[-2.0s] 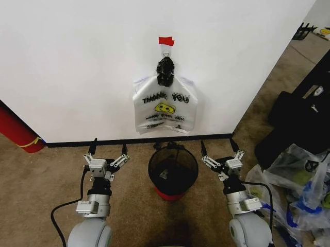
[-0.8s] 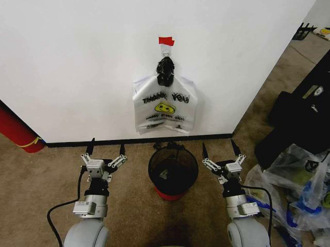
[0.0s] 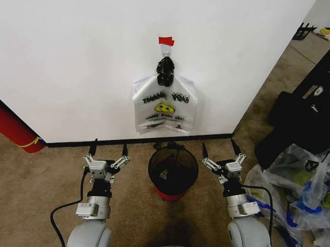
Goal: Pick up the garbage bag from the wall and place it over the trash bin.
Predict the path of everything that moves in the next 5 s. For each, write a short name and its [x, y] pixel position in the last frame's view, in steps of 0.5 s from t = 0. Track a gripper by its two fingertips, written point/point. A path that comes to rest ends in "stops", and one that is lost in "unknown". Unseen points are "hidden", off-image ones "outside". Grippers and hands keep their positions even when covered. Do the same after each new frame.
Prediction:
clear garbage bag with blue drawstrings: [165, 105] [165, 105] [165, 105] [165, 105] [165, 105] [165, 105] [165, 105] [165, 105] [165, 105] [169, 107] [177, 110]
robot's left gripper: [97, 140]/[124, 141] [99, 140]/[125, 141] [100, 141]/[126, 142] [99, 141]/[126, 143] [102, 142]/[128, 144] [102, 145]/[128, 147] [103, 147]/[128, 149] [106, 148]/[131, 151] [107, 149]/[132, 152] [106, 149]/[131, 152] [104, 148]/[130, 151]
robot's right gripper: [230, 140]/[205, 144] [229, 140]/[205, 145] [229, 140]/[205, 144] [226, 138]/[202, 141] [214, 122]/[193, 124] [178, 95]/[162, 93] [172, 86]/[156, 84] [167, 83]/[159, 82] [166, 80]/[166, 80] [166, 98]/[166, 98] [181, 127]/[180, 127]

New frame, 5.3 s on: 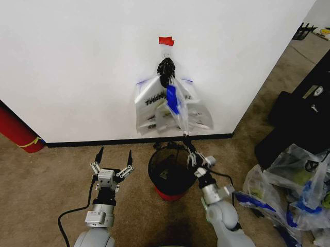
clear garbage bag with blue drawstrings: [182, 112] [184, 119] [187, 126] [179, 121] [169, 115] [168, 112] stops
robot's right gripper: [188, 143]/[188, 143] [192, 161]/[192, 161] [201, 169]/[201, 169] [199, 155]/[199, 155] [208, 141]/[200, 147] [200, 123]/[181, 131] [193, 119]/[178, 133] [188, 116]/[179, 127] [178, 114]/[172, 122] [177, 115]/[170, 125] [174, 118]/[173, 120]

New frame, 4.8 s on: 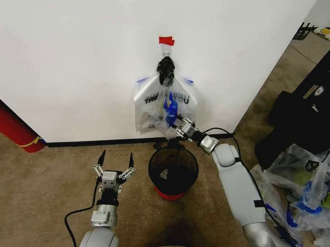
clear garbage bag with blue drawstrings: [166, 112] [173, 112] [180, 111] [178, 112] [174, 114] [173, 114] [176, 117] [176, 125] [174, 136] [178, 139] [169, 146]
robot's left gripper: [106, 151]/[130, 153] [108, 147]/[133, 149] [127, 123]/[152, 132] [152, 127]/[174, 139] [154, 112]/[172, 124] [152, 113]/[160, 118] [153, 118]/[153, 118] [139, 139]/[139, 139] [128, 133]/[128, 133] [125, 135]/[125, 135] [121, 142]/[121, 142]
robot's right gripper: [174, 117]/[170, 122] [181, 116]/[181, 117] [217, 118]/[217, 118] [211, 122]/[211, 122] [205, 127]/[204, 127] [201, 130]/[201, 130] [209, 135]/[209, 135] [219, 144]/[219, 144] [220, 148]/[220, 149] [223, 144]/[223, 144] [210, 153]/[210, 153]

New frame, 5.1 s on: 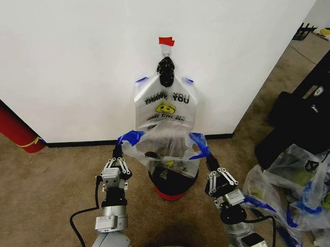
clear garbage bag with blue drawstrings: [168, 148] [173, 157] [182, 158] [181, 155] [177, 166] [174, 176] [172, 179] [173, 178] [174, 177] [176, 178] [175, 180]
robot's left gripper: [119, 143]/[119, 143] [137, 159]/[137, 159] [150, 165]/[150, 165] [155, 146]/[155, 146] [148, 157]/[148, 157] [146, 179]/[146, 179] [142, 187]/[142, 187] [141, 187]/[141, 188] [140, 189]/[140, 189] [137, 188]/[139, 190] [135, 189]/[145, 201]
robot's right gripper: [208, 153]/[207, 153] [210, 158]/[210, 158] [228, 162]/[227, 162] [222, 163]/[222, 163] [219, 171]/[219, 171] [217, 195]/[216, 195] [212, 191]/[212, 191] [217, 181]/[217, 181] [219, 178]/[219, 178] [224, 181]/[224, 180] [234, 185]/[222, 189]

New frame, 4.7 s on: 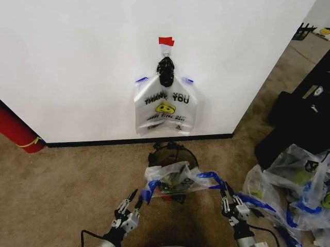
clear garbage bag with blue drawstrings: [176, 180] [174, 179] [172, 179] [170, 179] [170, 179] [170, 179] [169, 178] [165, 174] [158, 182] [163, 187] [172, 185]
black mesh trash bin with red base: [173, 173] [173, 173] [173, 173] [173, 173] [173, 173] [173, 173] [172, 172] [170, 170] [165, 172] [166, 172] [165, 168]
robot's left gripper: [137, 191]/[143, 196] [129, 184]/[142, 198] [132, 149]/[147, 164] [120, 140]/[131, 155] [118, 141]/[125, 156] [164, 135]/[172, 155] [167, 135]/[172, 153] [167, 137]/[169, 151] [164, 152]/[165, 157] [155, 150]/[155, 150] [145, 159]/[145, 159]
robot's right gripper: [226, 184]/[221, 185] [233, 187]/[217, 195] [247, 172]/[223, 185] [243, 170]/[219, 182] [241, 169]/[217, 181] [244, 164]/[216, 175] [239, 165]/[211, 178] [237, 165]/[208, 179] [236, 167]/[208, 181] [234, 169]/[206, 183] [232, 172]/[204, 188]

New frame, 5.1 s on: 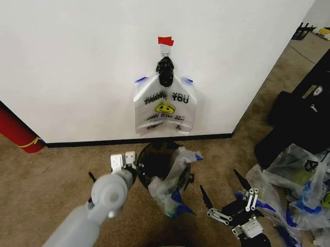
clear garbage bag with blue drawstrings: [173, 185] [178, 192] [180, 184] [180, 180] [180, 179] [180, 179] [180, 179] [178, 177] [175, 174] [174, 172] [173, 172]
black mesh trash bin with red base: [164, 168] [167, 179] [169, 173] [168, 172] stops
robot's left gripper: [143, 163]/[143, 163] [143, 177]/[143, 177] [148, 170]/[148, 170] [140, 162]/[149, 161] [170, 142]/[190, 153] [183, 150]/[199, 159] [174, 149]/[186, 156] [176, 155]/[178, 157] [159, 157]/[159, 157] [152, 162]/[152, 162] [150, 161]/[150, 162]
robot's right gripper: [232, 172]/[204, 188] [229, 175]/[201, 192] [228, 177]/[201, 194] [229, 177]/[202, 195] [238, 174]/[210, 186] [241, 172]/[212, 182] [235, 172]/[207, 183] [236, 173]/[208, 183] [230, 173]/[204, 180] [216, 165]/[195, 165] [198, 164]/[181, 165]

